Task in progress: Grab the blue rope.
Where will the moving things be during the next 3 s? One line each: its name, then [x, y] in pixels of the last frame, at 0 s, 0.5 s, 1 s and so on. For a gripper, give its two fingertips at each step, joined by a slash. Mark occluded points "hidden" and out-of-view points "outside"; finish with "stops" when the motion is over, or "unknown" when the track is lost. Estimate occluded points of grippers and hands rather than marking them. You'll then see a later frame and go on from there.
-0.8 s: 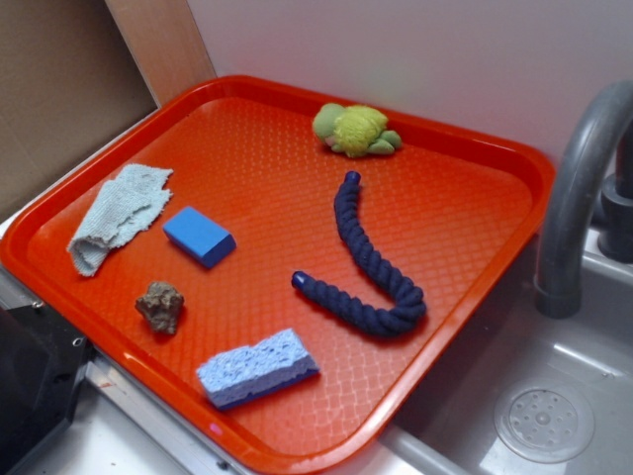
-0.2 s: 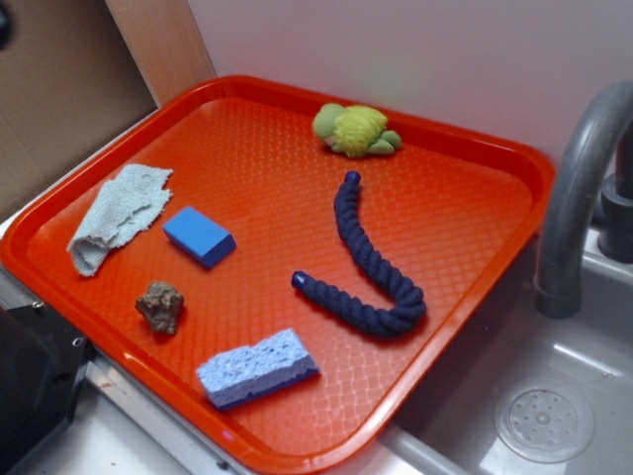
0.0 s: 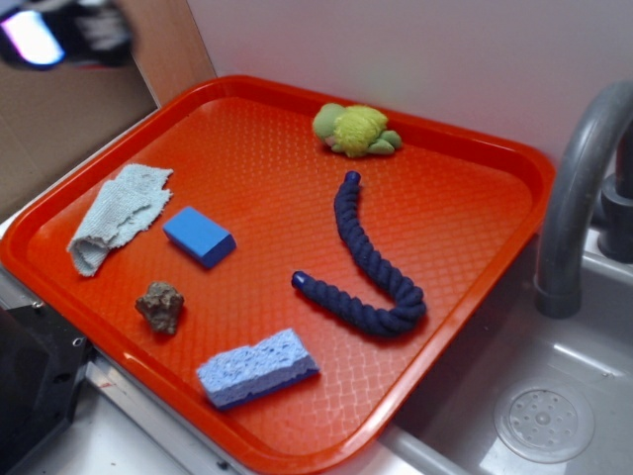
robot's right gripper: [69, 71]/[120, 71] [226, 119]/[322, 105] [271, 172]/[367, 147] [289, 192]/[381, 172] [306, 205]/[391, 190] [311, 234]/[393, 226] [329, 255]/[401, 250]

